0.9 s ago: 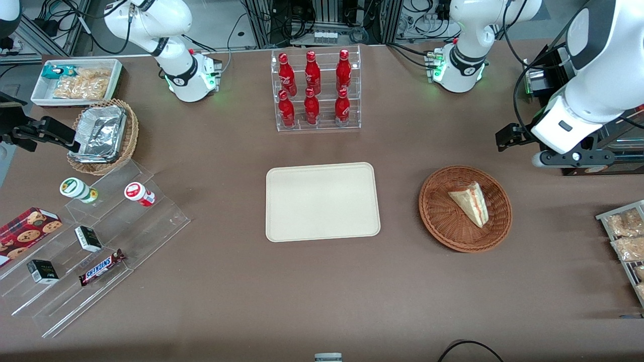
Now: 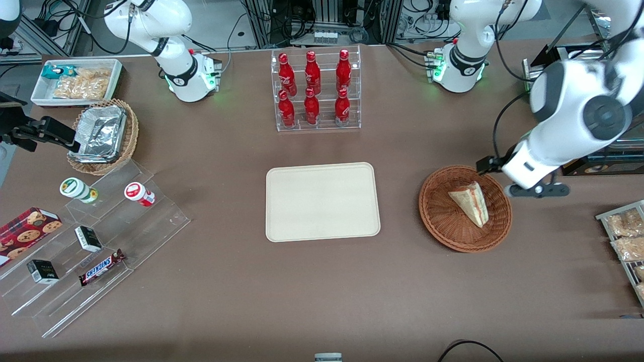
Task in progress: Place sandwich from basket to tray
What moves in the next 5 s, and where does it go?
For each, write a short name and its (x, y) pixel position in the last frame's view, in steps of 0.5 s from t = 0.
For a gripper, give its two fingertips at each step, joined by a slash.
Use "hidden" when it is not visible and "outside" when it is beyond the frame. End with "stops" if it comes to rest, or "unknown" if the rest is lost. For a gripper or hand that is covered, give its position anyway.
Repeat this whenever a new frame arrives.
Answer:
wedge sandwich: (471, 203) (471, 203) (471, 203) (471, 204) (470, 206) (441, 210) (387, 210) (341, 203) (320, 202) stops
right gripper: (508, 189)/(536, 189) (494, 194)/(518, 196) (480, 200)/(501, 204) (471, 203)/(489, 208) (469, 203)/(485, 208) (436, 211)/(452, 213) (380, 214)/(396, 214) (334, 209)/(350, 209) (314, 207)/(329, 207) (325, 208)/(346, 208) (350, 212)/(375, 211)

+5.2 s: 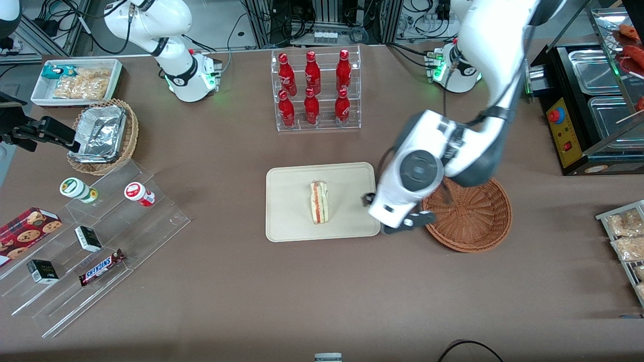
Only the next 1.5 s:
right gripper: (381, 217)/(406, 215) (445, 220)/(472, 218) (498, 200)/(526, 199) (529, 185)/(558, 184)

